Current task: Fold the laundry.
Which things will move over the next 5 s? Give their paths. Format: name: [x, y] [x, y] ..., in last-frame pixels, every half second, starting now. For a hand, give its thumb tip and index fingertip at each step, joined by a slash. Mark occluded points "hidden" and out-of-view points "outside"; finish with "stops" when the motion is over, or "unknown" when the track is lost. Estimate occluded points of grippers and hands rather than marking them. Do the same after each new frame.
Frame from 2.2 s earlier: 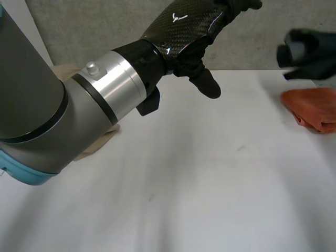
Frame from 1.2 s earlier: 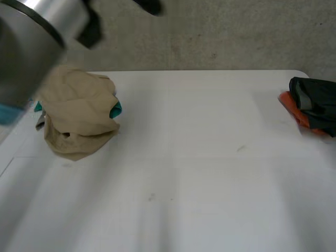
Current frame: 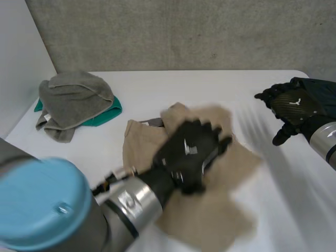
tan shorts: [192, 173] [193, 178] [193, 178] [161, 141] [160, 133] [181, 151] [173, 139] [155, 111] [161, 114] [181, 149] [180, 157]
left robot hand: [200, 190]/[230, 140] [151, 150]/[173, 98] [130, 152]/[141, 112] [129, 81]/[134, 68] [157, 91]/[172, 55] [155, 153]/[176, 101] [104, 142]/[118, 112] [100, 104]/[109, 87] outside [132, 107]/[140, 68] [133, 148]/[147, 107]
right robot hand: [276, 143]/[256, 96] [265, 147]/[245, 101] [228, 188]/[202, 145] [248, 171]/[224, 124] [269, 157]/[247, 109] [261, 176]/[240, 130] [232, 188]/[212, 150] [236, 152]/[219, 122] outside [242, 100]/[230, 70] [251, 147]/[225, 105]

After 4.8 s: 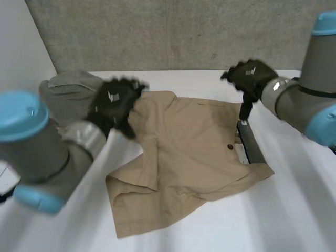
tan shorts: [180, 157] [180, 157] [177, 157] [176, 157] [176, 157] [190, 189] [202, 157] [205, 143] [205, 143] [208, 144] [202, 153]
left robot hand: [132, 137]/[146, 86] [135, 165]/[150, 138] [102, 156]/[112, 129] [135, 241]/[149, 208] [128, 233]/[141, 207] [121, 251]/[128, 243] [138, 155]/[147, 136] [153, 110]/[165, 73] [155, 110]/[169, 59] [147, 120]/[162, 65] [172, 124]/[187, 67]
right robot hand: [243, 118]/[222, 77] [264, 190]/[229, 147] [263, 186]/[231, 149] [264, 184]/[241, 160] [264, 186]/[242, 161] [293, 232]/[266, 211] [279, 160]/[263, 140] [273, 132]/[262, 100] [254, 138]/[241, 103] [217, 148]/[199, 127] [225, 134]/[210, 90]

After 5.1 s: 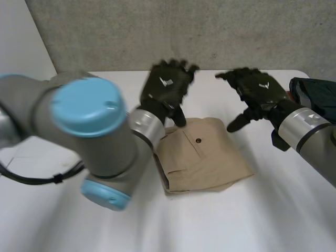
tan shorts: [200, 156] [200, 156] [200, 156] [202, 128] [226, 98] [271, 100] [316, 102] [321, 102] stops
gray towel: [75, 104] [75, 104] [75, 104] [75, 104] [75, 104] hidden hidden [75, 104] [73, 101] [106, 99] [158, 131]
folded black garment: [318, 107] [318, 107] [318, 107] [318, 107] [318, 108] [318, 110] [318, 113] stops
left robot hand: [182, 124]/[197, 68] [174, 137]/[187, 85] [188, 131]/[219, 76] [206, 136]/[250, 73] [209, 117]/[251, 48] [213, 99]/[252, 25] [218, 81]/[252, 3] outside [70, 101]/[75, 73] [105, 94]/[111, 73] [147, 110]/[162, 68]
right robot hand: [230, 129]/[217, 76] [245, 142]/[227, 98] [235, 181]/[207, 135] [227, 148]/[209, 110] [234, 105]/[223, 71] outside outside outside [256, 154]/[234, 112] [261, 157]/[239, 115] [269, 157]/[249, 112]

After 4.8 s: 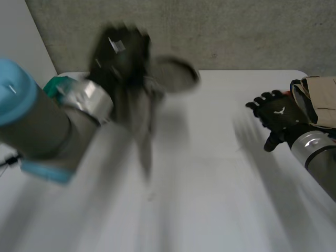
gray towel: [144, 100] [172, 164] [172, 164] [171, 165] [171, 165] [172, 160] [185, 115] [185, 88] [163, 97] [163, 98] [173, 103]
left robot hand: [139, 84]/[146, 55] [156, 138]/[180, 83] [171, 159]/[192, 130] [170, 166]/[191, 141] [183, 163]/[202, 139] [193, 127]/[211, 106] [154, 69]/[166, 48] [131, 35]/[138, 14] [146, 29]/[156, 11] [122, 9]/[138, 4] [109, 26]/[125, 23]
right robot hand: [268, 149]/[247, 105] [270, 165]/[251, 119] [232, 203]/[220, 154] [236, 199]/[224, 151] [238, 198]/[225, 150] [221, 188]/[220, 142] [234, 108]/[232, 77] [243, 87]/[235, 59] [224, 176]/[217, 130] [268, 133]/[264, 102] [291, 109]/[285, 87]

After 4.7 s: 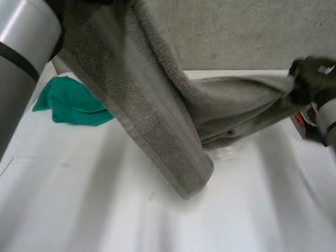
gray towel: [165, 97] [178, 106] [190, 116] [202, 125] [202, 125] [202, 126] [200, 124] [192, 119] [188, 86] [187, 36] [180, 95]
left robot hand: [108, 0]/[126, 0] [110, 44]/[125, 38] [113, 88]/[124, 75] [116, 132]/[122, 113] [115, 123]/[122, 104] [114, 113]/[121, 94] [114, 104]/[122, 86] [109, 106]/[115, 90] outside outside [98, 161]/[108, 140]
right robot hand: [294, 99]/[290, 79] [289, 116]/[281, 92] [283, 134]/[271, 105] [278, 152]/[262, 119] [277, 159]/[263, 127] [276, 166]/[263, 136] [245, 173]/[237, 133] [278, 141]/[272, 120] outside outside [264, 148]/[250, 132]

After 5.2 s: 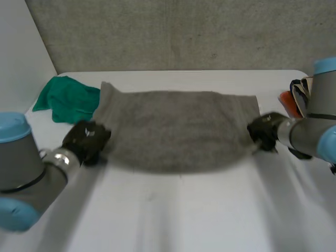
gray towel: [177, 130] [182, 140] [186, 150] [199, 158] [223, 163] [194, 164] [178, 164] [177, 165] [169, 166] [166, 168] [163, 169]
left robot hand: [98, 161]/[108, 140] [105, 151]/[117, 121] [111, 142]/[127, 103] [114, 136]/[131, 90] [111, 137]/[127, 85] [119, 137]/[136, 81] [126, 146]/[139, 94] [114, 150]/[122, 102] [100, 146]/[107, 90] [120, 171]/[125, 120] [139, 178]/[149, 128]
right robot hand: [264, 148]/[250, 132] [269, 150]/[254, 126] [275, 153]/[258, 119] [279, 155]/[260, 115] outside outside [224, 181]/[199, 146] [224, 172]/[206, 145] [189, 165]/[170, 132] [192, 176]/[173, 139] [193, 187]/[172, 145]

